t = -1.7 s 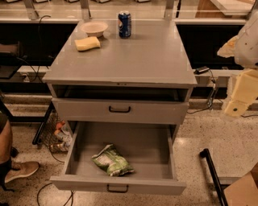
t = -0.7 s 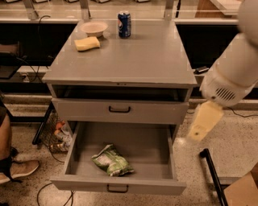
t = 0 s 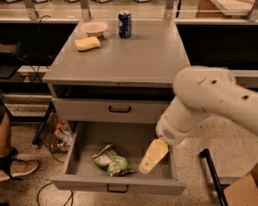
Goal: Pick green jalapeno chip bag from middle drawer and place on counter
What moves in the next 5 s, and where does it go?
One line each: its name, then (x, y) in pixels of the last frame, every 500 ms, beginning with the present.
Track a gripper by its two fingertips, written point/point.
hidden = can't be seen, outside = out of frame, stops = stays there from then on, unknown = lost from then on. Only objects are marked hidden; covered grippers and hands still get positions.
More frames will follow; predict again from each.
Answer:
robot gripper with yellow fingers: (142, 171)/(145, 151) (138, 169)/(141, 151) (134, 166)/(137, 151) (124, 160)/(128, 145) (118, 160)/(124, 146) (113, 163)/(121, 149) (105, 167)/(115, 153) (101, 167)/(111, 153) (99, 167)/(109, 153) (99, 166)/(108, 153) (101, 164)/(108, 154)

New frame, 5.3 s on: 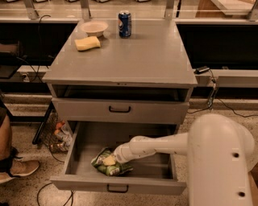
green jalapeno chip bag: (111, 163) (112, 163) (118, 162) (125, 159) (133, 156) (139, 146) (150, 128) (153, 107) (148, 95) (144, 76) (140, 54)
robot gripper with yellow fingers: (102, 163)/(108, 154) (105, 161)/(109, 155) (112, 159)/(114, 153) (120, 155)/(122, 149) (128, 152)/(131, 144) (135, 142)/(138, 134) (147, 125)/(150, 115) (150, 104)/(154, 92) (146, 92)/(149, 80) (140, 74)/(144, 62) (135, 51)/(139, 39)

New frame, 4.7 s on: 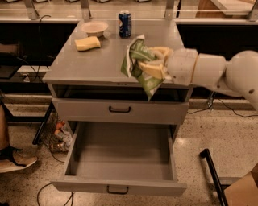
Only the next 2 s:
green jalapeno chip bag: (142, 66) (139, 48) (133, 40) (127, 38) (121, 41)
robot gripper with yellow fingers: (138, 64)/(142, 52) (133, 45)/(138, 33) (126, 36)/(131, 25) (118, 34)/(123, 23) (113, 35)/(118, 26)

